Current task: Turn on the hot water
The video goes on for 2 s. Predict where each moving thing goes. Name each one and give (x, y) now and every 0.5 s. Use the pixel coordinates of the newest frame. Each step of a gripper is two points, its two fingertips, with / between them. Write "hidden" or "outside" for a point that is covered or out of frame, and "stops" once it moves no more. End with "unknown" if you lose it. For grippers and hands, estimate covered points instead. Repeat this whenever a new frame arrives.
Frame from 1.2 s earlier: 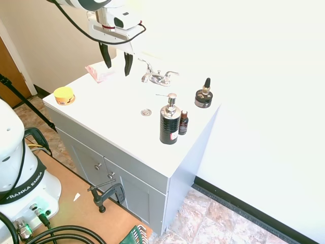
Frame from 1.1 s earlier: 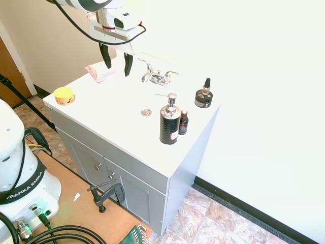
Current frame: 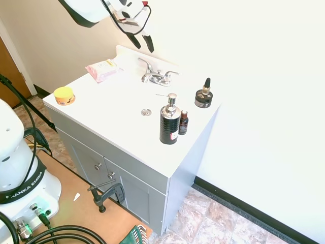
robot gripper with black fingers: (140, 48)/(152, 52) (139, 53)/(151, 56) (143, 57)/(155, 60) (143, 63)/(155, 65) (142, 69)/(155, 70)

